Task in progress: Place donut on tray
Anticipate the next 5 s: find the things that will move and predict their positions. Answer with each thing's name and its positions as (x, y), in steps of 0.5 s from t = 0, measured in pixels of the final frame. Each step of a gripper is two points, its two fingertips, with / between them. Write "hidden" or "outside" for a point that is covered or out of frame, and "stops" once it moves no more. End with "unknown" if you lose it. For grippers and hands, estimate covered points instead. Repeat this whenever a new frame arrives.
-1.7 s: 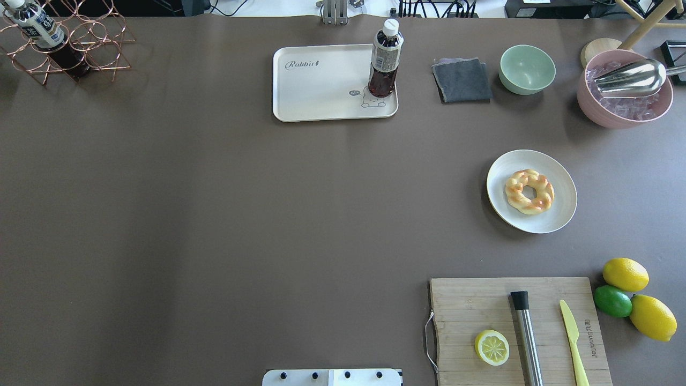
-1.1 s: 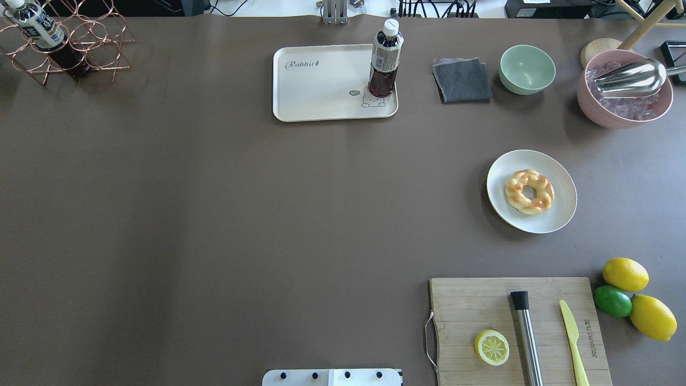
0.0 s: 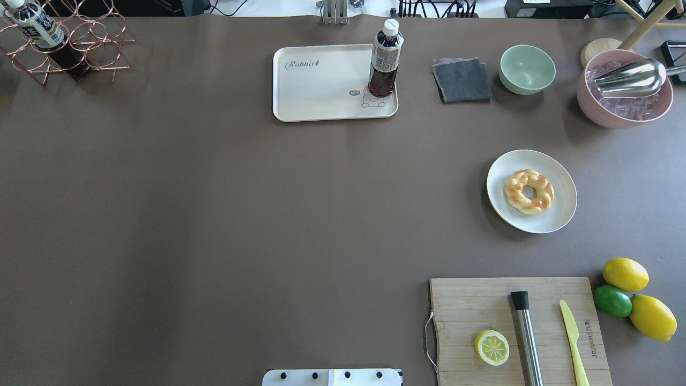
white round plate: (532, 191) (532, 191) (532, 191) (532, 191) (532, 191) (532, 191) (532, 191) (521, 187) (504, 178) (446, 176) (385, 177)
golden twisted donut: (530, 192) (530, 192) (530, 192) (530, 192) (530, 192) (530, 192) (530, 192) (519, 187) (503, 179) (445, 176) (386, 177)
robot's left gripper: outside outside outside outside outside outside outside outside outside outside (108, 140)/(151, 130)
robot's right gripper: outside outside outside (666, 171)/outside (600, 171)/(629, 169) (570, 181)/(586, 180) (561, 186)/(576, 185) (561, 186)/(563, 186) (532, 166)/(534, 166) (476, 174)/(477, 175) (413, 180)/(415, 181)

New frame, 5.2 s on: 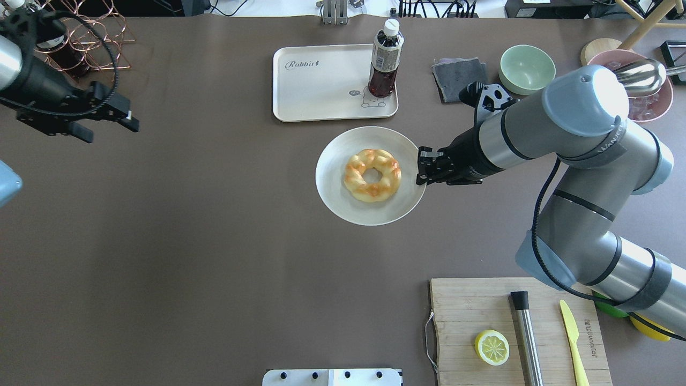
white round plate: (371, 176) (344, 177) (333, 172) (328, 170) (326, 167) (325, 166) (325, 166) (323, 165) (312, 130) (309, 89) (310, 66)
golden twisted donut: (372, 176) (346, 177) (335, 171) (330, 169) (328, 166) (328, 165) (328, 165) (325, 164) (313, 129) (309, 89) (309, 66)
robot's left gripper: (158, 152)/(201, 140) (216, 169)/(259, 153) (246, 182)/(285, 164) (254, 184)/(288, 167) (257, 185)/(288, 169) (266, 184)/(285, 174) (276, 180)/(277, 179) (274, 178)/(276, 177) (262, 136)/(264, 135) (264, 90)/(266, 89) (276, 89)/(277, 88)
robot's right gripper: (399, 182)/(401, 182) (389, 181)/(391, 182) (382, 177)/(384, 178) (379, 176)/(381, 177) (378, 175)/(380, 176) (377, 175)/(379, 176) (376, 176)/(378, 177) (372, 170)/(389, 177) (401, 161)/(442, 180) (450, 165)/(491, 182) (491, 172)/(532, 185)

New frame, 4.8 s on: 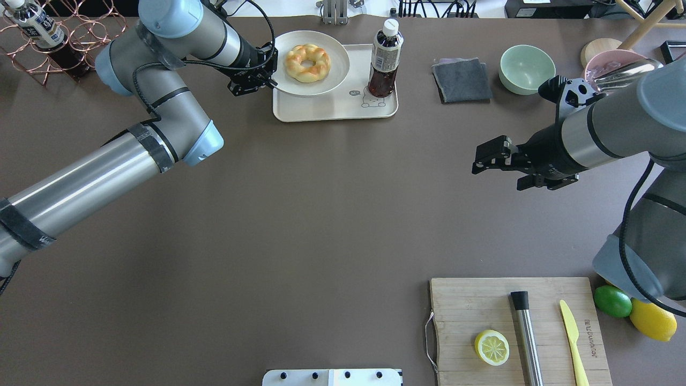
white round plate: (309, 63) (312, 69) (317, 76) stops
golden twisted donut: (308, 63) (312, 69) (317, 75) stops
robot's left gripper: (273, 86)/(274, 84) (284, 96)/(285, 95) (289, 100)/(290, 99) (268, 99)/(290, 78) (169, 93)/(198, 71) (20, 111)/(47, 104) outside outside outside outside outside
robot's right gripper: (477, 170)/(518, 185) (501, 174)/(543, 186) (512, 173)/(553, 186) (519, 169)/(561, 183) (548, 164)/(591, 173) (631, 152)/(672, 156) outside outside outside outside outside

